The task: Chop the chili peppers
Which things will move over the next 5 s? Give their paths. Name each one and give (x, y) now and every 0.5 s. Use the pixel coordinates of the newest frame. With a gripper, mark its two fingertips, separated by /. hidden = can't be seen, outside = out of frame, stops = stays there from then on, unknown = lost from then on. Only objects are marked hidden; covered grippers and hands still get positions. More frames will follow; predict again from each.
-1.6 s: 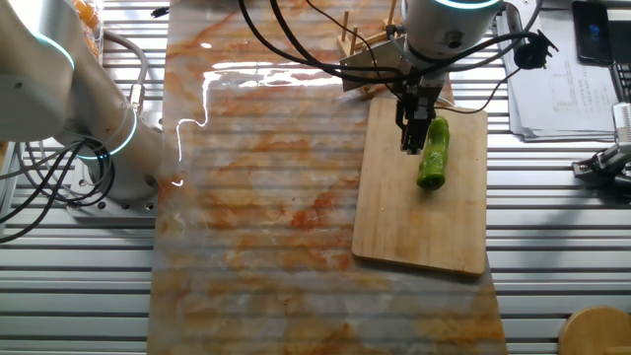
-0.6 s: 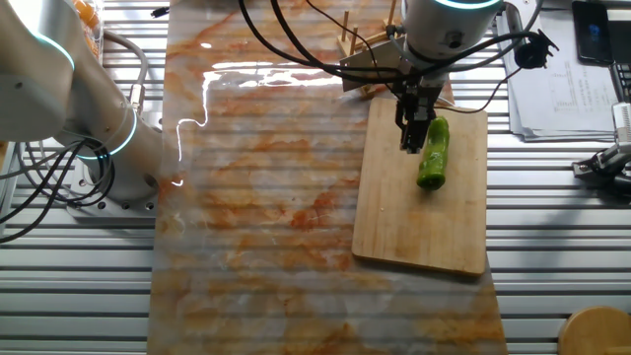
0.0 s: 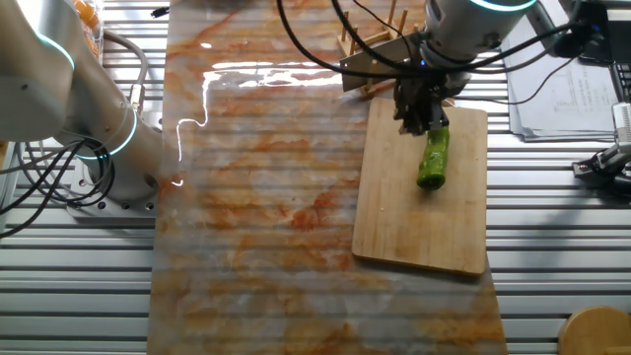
gripper: (399, 114)/(407, 136) (402, 125)/(402, 125) (402, 125)/(402, 125) (402, 125)/(402, 125) (403, 124)/(403, 124) (411, 116)/(411, 116) (411, 116)/(411, 116) (412, 116)/(412, 116) (406, 105)/(406, 105) (391, 71)/(391, 71) (390, 68)/(390, 68)

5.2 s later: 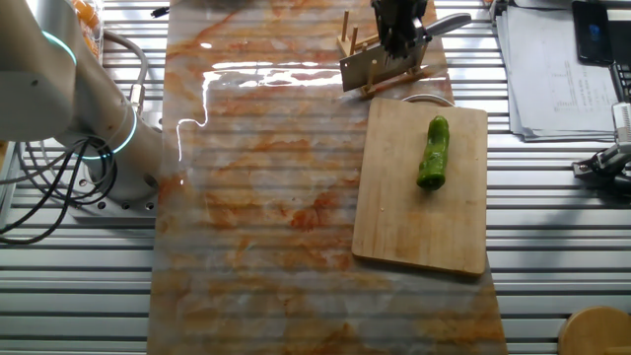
gripper: (391, 65)/(391, 65) (396, 34)/(396, 34) (396, 25)/(396, 25) (396, 24)/(397, 25) (399, 24)/(404, 29) (403, 29)/(408, 34) (403, 31)/(407, 36) (394, 40)/(399, 45) stops

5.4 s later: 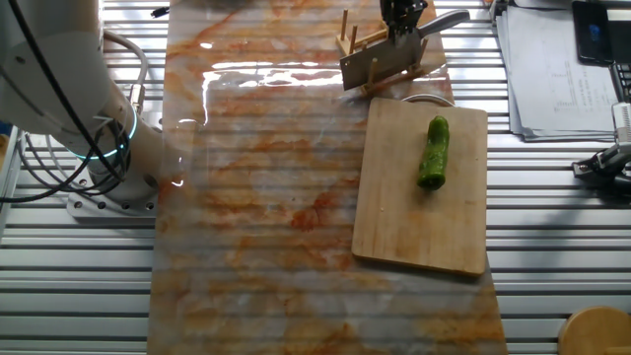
gripper: (393, 41)/(398, 46) (392, 41)/(400, 47) (389, 41)/(400, 50) (387, 53)/(398, 61) (391, 59)/(400, 66) (397, 59)/(402, 63) (399, 56)/(399, 57) (397, 56)/(398, 56) (398, 61)/(398, 61) stops

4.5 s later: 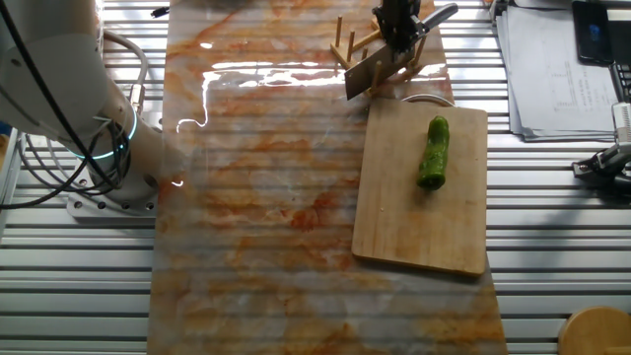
steel cleaver: (395, 54) (395, 54) (395, 54) (395, 53) (392, 48) (389, 35) (394, 32) (405, 45) (407, 45) (418, 54) (440, 89)
gripper: (397, 62)/(397, 62) (395, 61)/(399, 64) (394, 64)/(400, 68) (397, 65)/(397, 66) (397, 61)/(398, 61) (394, 32)/(395, 32) (405, 36)/(405, 37) (416, 51)/(416, 52) (415, 52)/(416, 52) (417, 63)/(417, 64) (446, 107)/(446, 107)

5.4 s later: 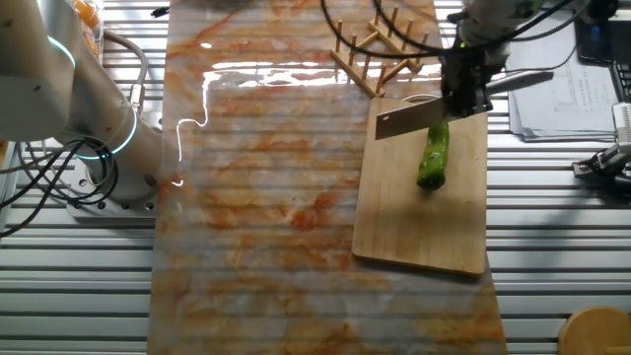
steel cleaver: (450, 106) (460, 111) (469, 116) (462, 118) (451, 118) (450, 119) (448, 119) (447, 116) (446, 119) stops
green chili pepper: (434, 154) (434, 154) (434, 154) (434, 154) (434, 154) (434, 154) (435, 153) (436, 151) (440, 152) (444, 152) (447, 153)
gripper: (449, 116)/(449, 116) (457, 118)/(457, 119) (470, 128)/(470, 129) (454, 126)/(454, 126) (449, 130)/(449, 131) (447, 127)/(447, 128) (446, 127)/(446, 127) (443, 127)/(443, 128) (442, 130)/(442, 131) stops

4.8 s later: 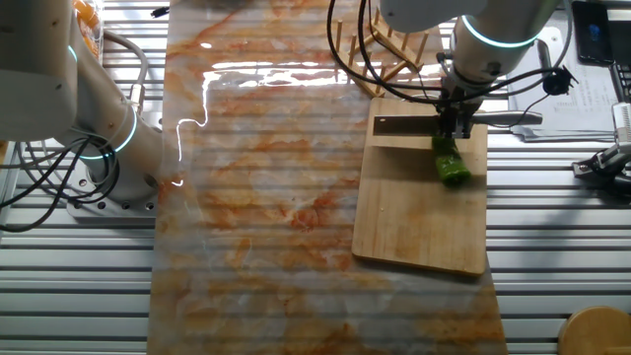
green chili pepper: (447, 153) (448, 153) (449, 154) (450, 154) (452, 155) (455, 156) (452, 156) (447, 155) (447, 161) (451, 167) (456, 172)
gripper: (443, 132)/(443, 133) (447, 132)/(447, 133) (448, 135)/(448, 135) (449, 136)/(449, 136) (448, 136)/(448, 137) (457, 136)/(457, 137) (455, 137)/(455, 137) (444, 139)/(444, 140) (437, 142)/(437, 143) (438, 143)/(438, 143) (438, 130)/(439, 130)

